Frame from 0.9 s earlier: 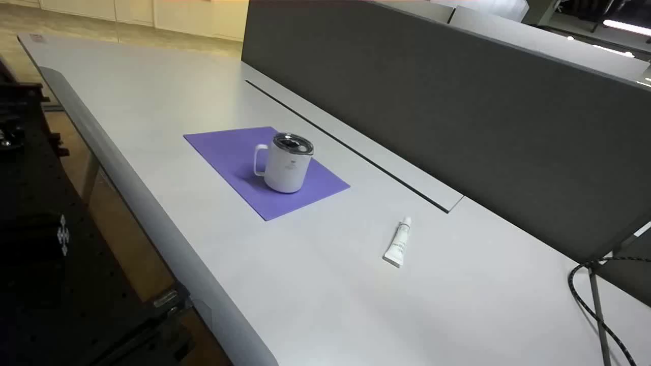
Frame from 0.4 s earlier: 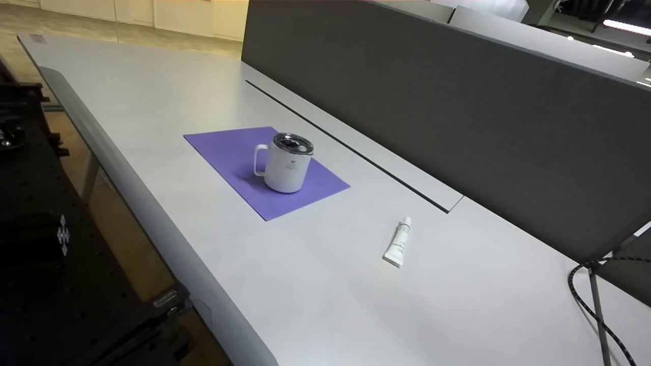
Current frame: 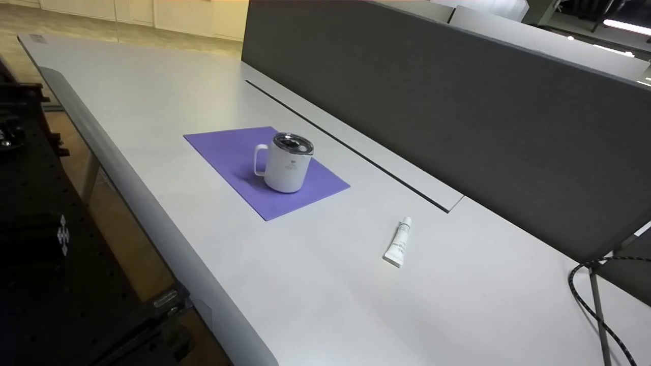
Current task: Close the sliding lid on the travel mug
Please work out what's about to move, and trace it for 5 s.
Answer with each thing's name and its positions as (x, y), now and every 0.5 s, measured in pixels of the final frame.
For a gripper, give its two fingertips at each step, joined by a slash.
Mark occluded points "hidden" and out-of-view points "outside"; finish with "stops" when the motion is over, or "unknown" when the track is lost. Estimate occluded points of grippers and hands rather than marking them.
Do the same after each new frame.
black robot gripper: outside (319, 79)/(347, 90) (335, 111)/(339, 113) (336, 115)/(341, 117) (331, 120)/(336, 122) (312, 134)/(318, 136) (297, 144)/(302, 146) (295, 144)/(300, 146) (291, 142)/(296, 144) (289, 142)/(294, 144) (295, 135)/(300, 137)

